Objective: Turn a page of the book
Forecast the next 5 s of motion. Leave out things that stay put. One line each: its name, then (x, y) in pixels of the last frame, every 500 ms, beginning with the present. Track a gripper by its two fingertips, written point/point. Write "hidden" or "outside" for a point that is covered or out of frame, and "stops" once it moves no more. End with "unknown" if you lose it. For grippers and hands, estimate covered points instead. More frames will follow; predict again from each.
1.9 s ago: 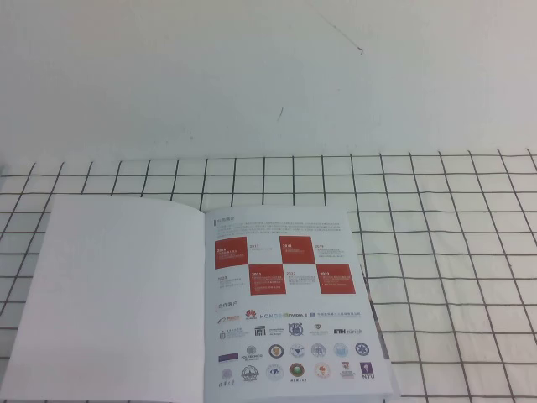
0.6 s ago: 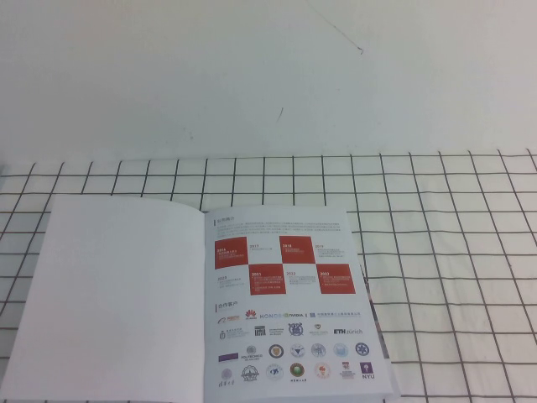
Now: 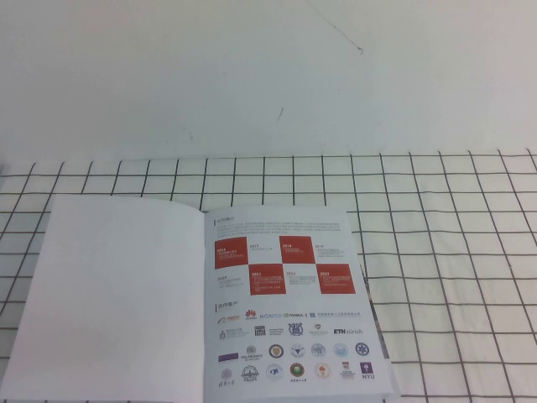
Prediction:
open book: (202, 301) (202, 301) (202, 301) (202, 303) (202, 301) (204, 305) (198, 306) (190, 303) stops
printed book page: (289, 301) (289, 301) (289, 301) (289, 301) (289, 301) (287, 300) (278, 300) (267, 302) (264, 302) (264, 302) (257, 302)
robot's left gripper: outside (102, 347)/(102, 347) (131, 265)/(131, 265) (176, 300)/(176, 300) (173, 329)/(173, 329) (175, 348)/(175, 348) (175, 348)/(175, 348) (175, 348)/(175, 348) (171, 330)/(171, 330) (148, 332)/(148, 332) (148, 349)/(149, 349)
robot's right gripper: outside outside (512, 314)/(512, 314) (398, 325)/(398, 325) (350, 298)/(373, 283) (341, 308)/(366, 299) (333, 306)/(358, 302) (314, 299)/(339, 299) (314, 295)/(338, 293) (320, 304)/(344, 300) (326, 308)/(352, 307)

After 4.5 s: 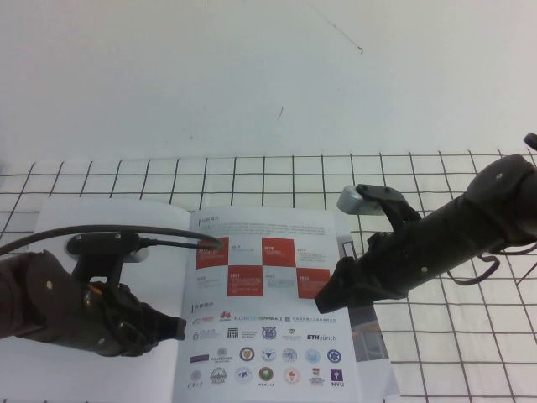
open book: (189, 302) (186, 304) (184, 306) (183, 306) (195, 302) (199, 299) stops
printed book page: (264, 302) (257, 302) (250, 302) (249, 301) (270, 287) (278, 281) (279, 282) (280, 282) (279, 281) (277, 280) (272, 276)
robot's left gripper: (148, 332)/(148, 332) (148, 349)/(149, 349) (150, 346)/(150, 346) (152, 345)/(152, 345) (189, 343)/(189, 343) (198, 339)/(198, 339) (213, 289)/(213, 289) (152, 270)/(152, 270) (172, 287)/(172, 287) (175, 304)/(175, 304) (175, 303)/(175, 303)
robot's right gripper: (320, 304)/(344, 300) (326, 308)/(352, 307) (318, 325)/(344, 325) (286, 305)/(308, 309) (289, 311)/(310, 313) (316, 292)/(339, 287) (335, 274)/(358, 268) (341, 278)/(364, 271) (347, 278)/(370, 270) (332, 298)/(355, 295) (325, 298)/(346, 296)

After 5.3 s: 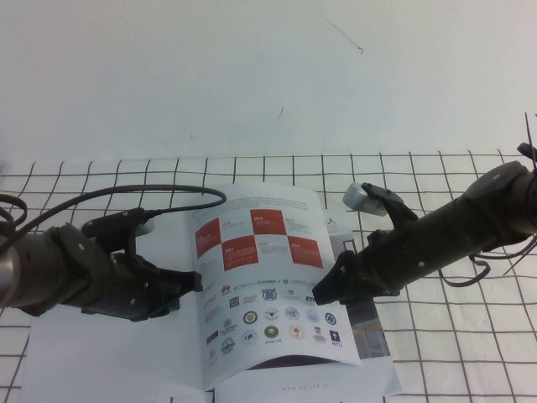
printed book page: (268, 272) (276, 278) (278, 279) (278, 279) (278, 279) (278, 278) (277, 276) (277, 276) (275, 274) (266, 265) (256, 256)
robot's right gripper: (316, 296)/(336, 296) (307, 292)/(326, 292) (332, 283)/(354, 278) (324, 286)/(345, 283) (313, 283)/(333, 283) (344, 295)/(365, 290) (332, 291)/(352, 288) (333, 284)/(353, 279) (330, 289)/(350, 284) (313, 284)/(332, 281) (290, 272)/(308, 273)

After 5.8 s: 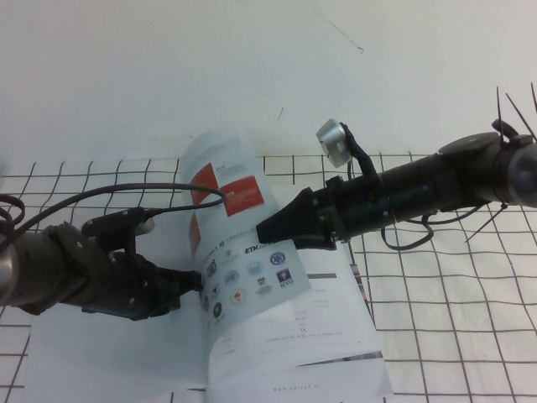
printed book page: (238, 241) (248, 242) (237, 241) (222, 237) (213, 238) (209, 239) (206, 240) (203, 243) (189, 234) (151, 242) (113, 273)
robot's left gripper: (177, 307)/(177, 307) (177, 307)/(177, 307) (178, 308)/(178, 308) (178, 308)/(178, 308) (178, 309)/(178, 309) (178, 308)/(178, 308) (179, 301)/(179, 301) (168, 241)/(168, 241) (151, 187)/(151, 187) (134, 161)/(134, 161) (160, 206)/(160, 206)
robot's right gripper: (261, 232)/(271, 240) (255, 211)/(264, 222) (228, 202)/(236, 215) (216, 196)/(223, 203) (213, 188)/(219, 193) (216, 190)/(216, 190) (193, 209)/(193, 209) (191, 210)/(191, 210) (188, 211)/(188, 211) (164, 270)/(164, 270) (169, 320)/(169, 320)

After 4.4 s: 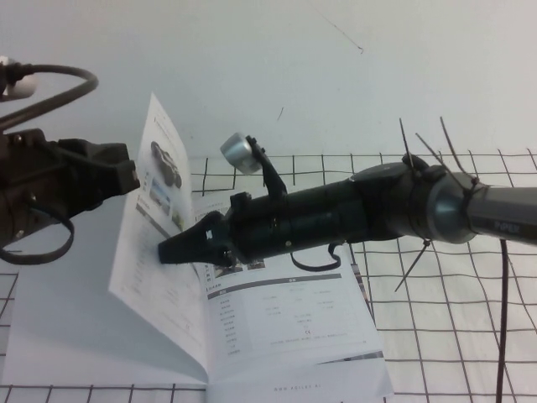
printed book page: (160, 235) (113, 271) (113, 280) (111, 292) (111, 303) (115, 307) (117, 302) stops
robot's left gripper: (130, 154)/(130, 154) (152, 192)/(152, 192) (174, 248)/(174, 248) (176, 287)/(176, 287) (174, 303)/(174, 303) (175, 301)/(175, 301) (154, 215)/(154, 215) (70, 237)/(70, 237) (47, 313)/(47, 313) (53, 319)/(53, 320) (56, 325)/(56, 325)
robot's right gripper: (164, 252)/(165, 252) (168, 311)/(169, 311) (171, 319)/(171, 319) (224, 287)/(224, 286) (280, 303)/(281, 303) (282, 287)/(282, 287) (340, 150)/(340, 150) outside outside outside outside

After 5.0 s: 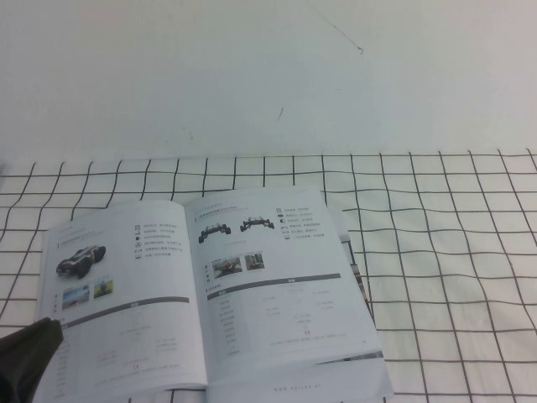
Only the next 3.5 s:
robot's left gripper: (56, 325)/(56, 325) outside outside outside stops

